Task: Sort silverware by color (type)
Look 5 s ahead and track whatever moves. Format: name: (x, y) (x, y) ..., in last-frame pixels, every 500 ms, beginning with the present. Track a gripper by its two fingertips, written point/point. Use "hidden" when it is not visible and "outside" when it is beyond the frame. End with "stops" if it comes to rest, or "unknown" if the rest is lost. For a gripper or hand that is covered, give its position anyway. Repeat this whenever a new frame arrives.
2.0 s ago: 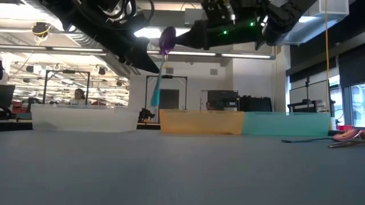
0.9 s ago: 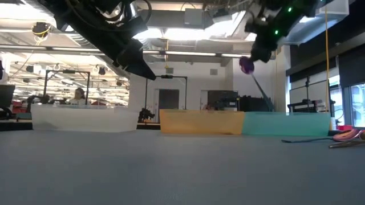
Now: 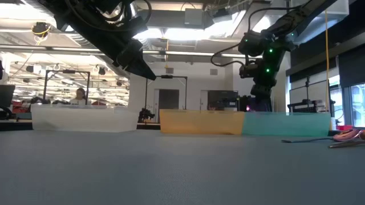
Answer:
iridescent pink spoon with dark handle: (328, 138) (328, 138) (328, 138) (328, 138) (328, 138) (327, 138) (315, 127) (285, 97) (273, 95) (275, 111) hidden
robot's left gripper: (153, 77)/(155, 78) (153, 77)/(155, 78) (158, 70)/(159, 69) (159, 66)/(161, 64) (159, 66)/(161, 64) (158, 66)/(160, 64) (159, 65)/(160, 64) (153, 58)/(152, 58) (138, 60)/(137, 60) stops
robot's right gripper: (257, 102)/(258, 101) (255, 87)/(257, 83) (290, 94)/(284, 94) (318, 121)/(309, 121) (321, 142)/(309, 138) (318, 143)/(317, 142) (304, 128)/(304, 127) (276, 91)/(276, 91) (262, 84)/(262, 84) (268, 106)/(268, 106) (273, 118)/(273, 117)

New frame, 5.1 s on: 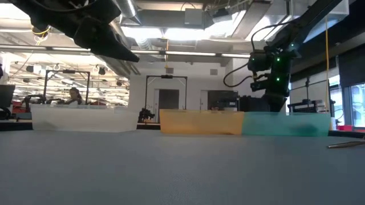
gold spoon: (356, 143) (356, 143) (356, 143) (356, 143) (356, 143) (359, 145) (347, 138) (330, 128) (279, 93) (227, 73) (192, 69)
robot's left gripper: (138, 60)/(137, 59) (138, 60)/(137, 59) (138, 54)/(134, 50) (120, 53)/(115, 47) (114, 46)/(108, 39) (114, 46)/(108, 39) (114, 46)/(109, 39) (116, 47)/(111, 40) (118, 33)/(114, 29) (120, 43)/(117, 42) (141, 52)/(139, 50)
robot's right gripper: (273, 118)/(273, 117) (265, 100)/(266, 100) (282, 77)/(278, 80) (346, 103)/(333, 103) outside/(358, 134) outside/(362, 148) outside/(364, 150) (331, 129)/(331, 129) (274, 92)/(274, 92) (221, 68)/(221, 68) (186, 58)/(186, 58)

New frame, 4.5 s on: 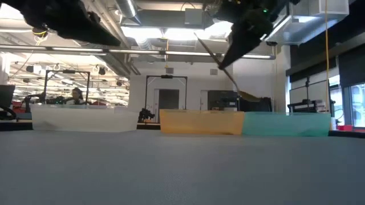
gold spoon: (227, 73) (192, 69) (164, 66) (162, 64) (161, 64) (131, 70) (101, 75) (84, 95) (80, 106) hidden hidden
robot's left gripper: (120, 43)/(117, 42) (141, 52)/(139, 50) (162, 48)/(163, 44) (166, 46)/(166, 44) (165, 45)/(165, 44) (135, 45)/(135, 45) (108, 54)/(109, 55) (97, 88)/(98, 89) (97, 93)/(100, 97) (116, 89)/(117, 90) (137, 55)/(133, 52)
robot's right gripper: (221, 68)/(221, 68) (186, 58)/(186, 58) (162, 59)/(162, 59) (160, 56)/(160, 56) (160, 56)/(160, 56) (176, 51)/(176, 54) (177, 57)/(178, 59) (178, 58)/(178, 60) (180, 60)/(179, 62) (180, 61)/(180, 63) (181, 76)/(179, 77)

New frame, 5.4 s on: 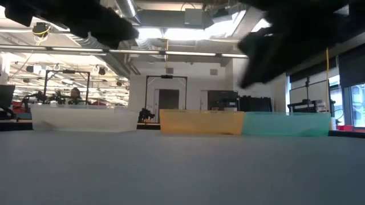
gold spoon: hidden hidden hidden hidden hidden (267, 76) (237, 65) (207, 53) (181, 42) (167, 33) (154, 29)
robot's left gripper: (137, 33)/(130, 26) (136, 42)/(128, 34) (137, 44)/(130, 36) (137, 44)/(130, 36) (137, 44)/(131, 36) (137, 56)/(132, 51) (142, 53)/(138, 49) (130, 52)/(126, 51) (135, 37)/(134, 34) (148, 41)/(146, 37) (149, 37)/(146, 34)
robot's right gripper: (256, 82)/(241, 87) outside outside outside outside (263, 76)/(263, 76) (179, 9)/(179, 9) (171, 24)/(171, 24) (177, 34)/(177, 34) (162, 23)/(162, 23) (148, 19)/(148, 20)

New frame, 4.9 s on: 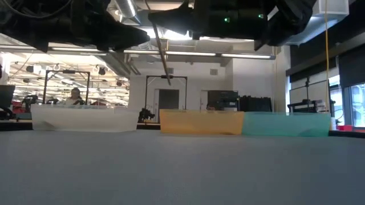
gold spoon: (155, 28) (149, 32) (147, 38) (139, 49) (115, 59) (98, 74) (96, 97) hidden hidden hidden hidden
robot's left gripper: (149, 37)/(146, 34) (149, 40)/(146, 36) (152, 36)/(152, 35) (146, 56)/(146, 56) (119, 50)/(119, 51) (98, 79)/(98, 79) (92, 105)/(92, 106) (88, 112)/(88, 114) (112, 84)/(113, 85) (95, 54)/(92, 49) outside
robot's right gripper: (151, 18)/(151, 18) (141, 24)/(141, 24) (140, 24)/(140, 24) (157, 38)/(161, 40) (184, 51)/(184, 52) (184, 52)/(184, 53) (185, 55)/(185, 56) (186, 56)/(186, 57) (187, 56)/(186, 58) (205, 27)/(196, 35) (222, 14)/(208, 27)

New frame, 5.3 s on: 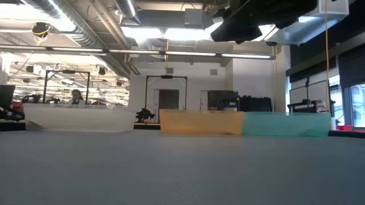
gold spoon: hidden hidden hidden hidden hidden hidden (95, 95) (84, 110) hidden hidden hidden
robot's left gripper: outside outside outside outside (74, 34)/(71, 34) (105, 57)/(104, 57) (100, 95)/(100, 95) (84, 110)/(84, 111) (92, 99)/(91, 101) (98, 74)/(97, 71) (18, 59)/(12, 52)
robot's right gripper: (230, 25)/(215, 37) (242, 31)/(225, 44) (243, 31)/(225, 44) (253, 28)/(232, 43) (246, 49)/(232, 56) (224, 64)/(218, 67) (221, 67)/(216, 69) (219, 67)/(215, 69) (218, 68)/(214, 68) stops

